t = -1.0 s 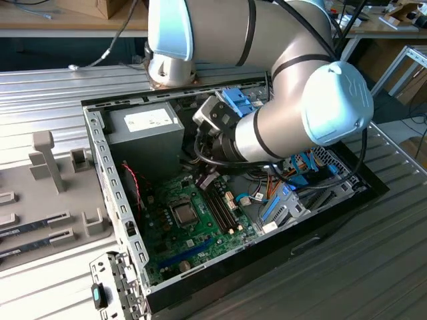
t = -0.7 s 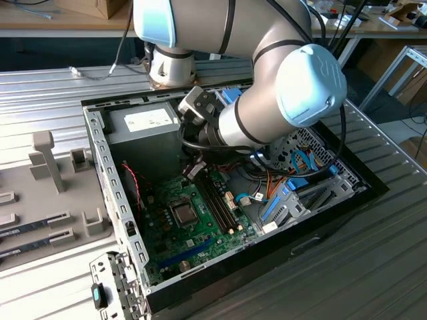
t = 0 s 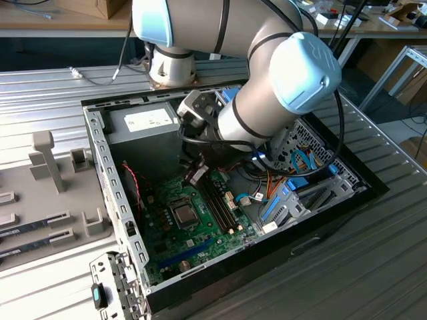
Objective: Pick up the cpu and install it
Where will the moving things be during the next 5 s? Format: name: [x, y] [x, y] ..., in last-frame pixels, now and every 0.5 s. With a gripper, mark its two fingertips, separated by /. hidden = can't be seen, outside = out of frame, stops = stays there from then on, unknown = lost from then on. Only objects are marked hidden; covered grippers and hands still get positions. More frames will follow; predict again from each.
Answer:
gripper: [188, 175]/[188, 175] [192, 185]/[191, 185] [195, 193]/[194, 193] [199, 199]/[198, 199] [202, 201]/[202, 201] [202, 205]/[201, 205] [201, 207]/[201, 207] [201, 208]/[201, 209] [201, 210]/[201, 210] [204, 218]/[204, 218] [208, 219]/[208, 219]

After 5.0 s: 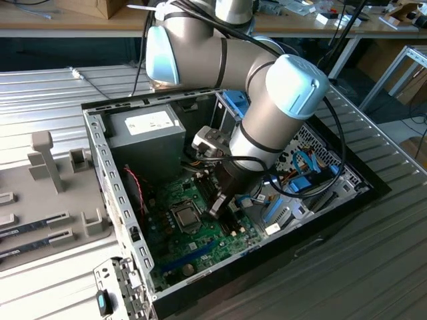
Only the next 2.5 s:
gripper: [208, 219]/[208, 219] [208, 218]/[208, 219] [207, 216]/[207, 216] [209, 208]/[209, 208] [212, 201]/[212, 201] [213, 199]/[213, 200]

